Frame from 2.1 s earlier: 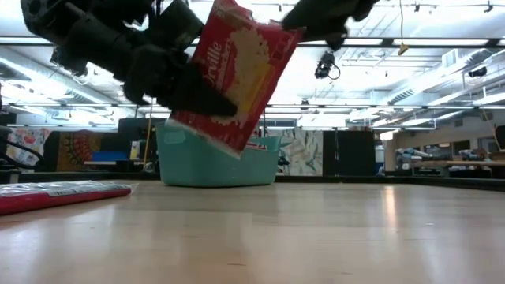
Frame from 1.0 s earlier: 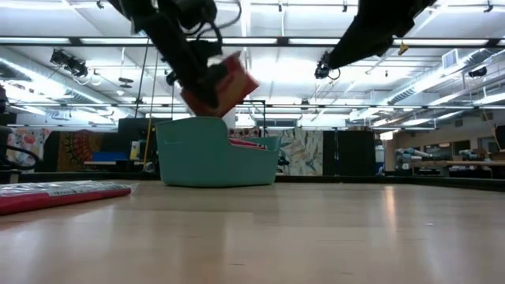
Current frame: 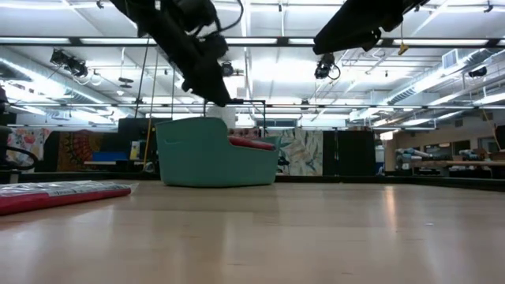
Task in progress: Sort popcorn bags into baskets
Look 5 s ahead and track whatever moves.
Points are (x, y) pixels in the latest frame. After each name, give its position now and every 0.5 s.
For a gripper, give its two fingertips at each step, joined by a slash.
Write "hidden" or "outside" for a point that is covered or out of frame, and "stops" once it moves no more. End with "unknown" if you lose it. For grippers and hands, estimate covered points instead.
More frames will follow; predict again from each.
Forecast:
red popcorn bag: (49, 196) (49, 196) (49, 196) (63, 196) (98, 196) (112, 196) stops
robot's left gripper: (225, 107)/(232, 105) (197, 93)/(186, 77) (69, 139)/(39, 119) (0, 165)/outside (82, 193)/(57, 204) (97, 168)/(62, 173) (47, 162)/outside outside (8, 180)/outside (38, 194)/outside (17, 209)/(13, 211)
robot's right gripper: (314, 44)/(314, 53) (305, 47)/(305, 52) (277, 31)/(279, 34) (268, 25)/(268, 30) (269, 25)/(268, 31) (276, 46)/(276, 52) stops

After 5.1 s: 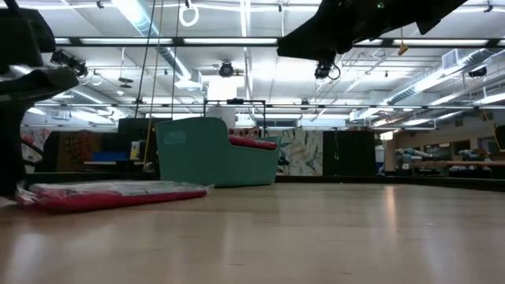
red popcorn bag: (112, 195) (142, 159) (183, 135) (203, 129) (207, 128) (214, 108) (209, 81) (215, 108) (221, 126) (220, 128) (214, 133)
robot's left gripper: (16, 204)/(14, 205) (82, 140)/(82, 140) (145, 87)/(145, 87) (166, 74)/(166, 74) (167, 75)/(154, 71) (155, 35)/(140, 20) (150, 43)/(128, 30) (134, 51)/(106, 35) (136, 44)/(108, 24) (138, 48)/(111, 29) (140, 50)/(115, 32)
robot's right gripper: (278, 45)/(277, 53) (260, 98)/(257, 99) (218, 115)/(218, 111) (205, 109)/(207, 108) (210, 115)/(212, 114) (222, 80)/(223, 81) (217, 38)/(218, 42) (232, 91)/(234, 93) (234, 100)/(242, 111) (235, 112)/(250, 123) (241, 114)/(258, 119)

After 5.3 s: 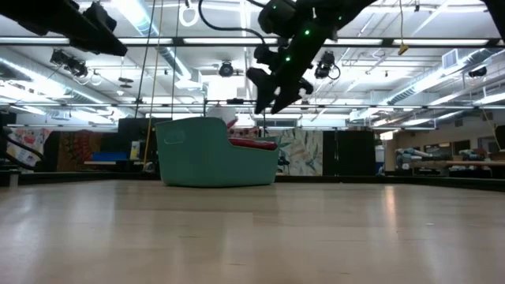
robot's left gripper: (127, 51)/(100, 35) (118, 65)/(104, 54) (126, 53)/(117, 43) (136, 59)/(134, 50) (136, 65)/(133, 58) (131, 59)/(127, 50) stops
robot's right gripper: (252, 112)/(269, 114) (289, 90)/(302, 87) (323, 79)/(335, 77) (345, 77)/(353, 83) (364, 68)/(367, 78) (377, 62)/(376, 75) (377, 73)/(380, 83) (377, 81)/(381, 86) stops

